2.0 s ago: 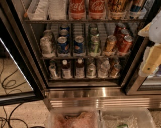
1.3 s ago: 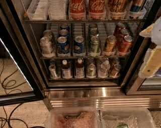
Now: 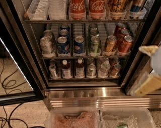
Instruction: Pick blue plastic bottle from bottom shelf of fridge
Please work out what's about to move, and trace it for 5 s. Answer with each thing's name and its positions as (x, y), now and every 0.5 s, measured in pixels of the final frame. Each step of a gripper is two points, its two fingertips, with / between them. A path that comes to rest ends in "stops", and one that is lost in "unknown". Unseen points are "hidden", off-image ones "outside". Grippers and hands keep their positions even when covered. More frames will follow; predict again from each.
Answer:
robot gripper: (139, 48)/(133, 95) (133, 54)/(124, 95) (131, 56)/(121, 96) (123, 56)/(109, 92) (112, 54)/(95, 87) (108, 59)/(89, 90) (109, 59)/(89, 89) (105, 66)/(89, 95) (102, 77)/(88, 104) (102, 78)/(87, 104) (99, 83)/(81, 112)

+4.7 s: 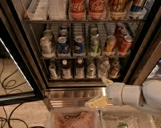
robot gripper: (102, 78)/(86, 105) (97, 86)/(79, 115) (96, 88)/(77, 119) (95, 85)/(77, 114) (94, 84)/(76, 113) (94, 90)/(75, 117) (95, 110)/(77, 127) (91, 118)/(75, 127) (92, 113)/(75, 127) (93, 104)/(76, 126) (92, 90)/(75, 119)

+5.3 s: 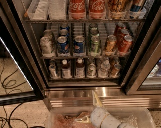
robot gripper: (93, 91)/(75, 121) (90, 86)/(73, 116) (83, 78)/(68, 106) (83, 77)/(68, 105) (83, 77)/(67, 104) (83, 74)/(67, 99) (83, 71)/(68, 97) (84, 67)/(70, 92) (85, 62)/(72, 85) (85, 58)/(72, 80) (85, 58)/(72, 79)

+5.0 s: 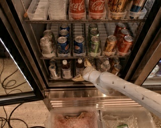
white-capped plastic bottle of dark drink: (80, 69) (80, 69) (80, 69) (79, 69) (79, 69) (79, 69) (77, 70) (77, 69) (78, 71) (81, 78) (84, 85)
robot gripper: (85, 58)/(72, 79) (86, 58)/(72, 78) (85, 59)/(73, 75) (83, 60)/(74, 72) (83, 60)/(74, 72) (80, 61)/(73, 72) (77, 61)/(72, 72) (76, 60)/(71, 72) (76, 61)/(72, 74) (80, 67)/(76, 81) (83, 73)/(80, 88)

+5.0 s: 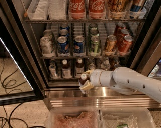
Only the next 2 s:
white-capped plastic bottle of dark drink: (84, 85) (83, 92) (81, 99) (79, 110) (78, 115)
robot gripper: (83, 73)/(80, 88) (81, 81)/(77, 96) (80, 88)/(75, 104) (77, 98)/(73, 116) (75, 104)/(71, 121)

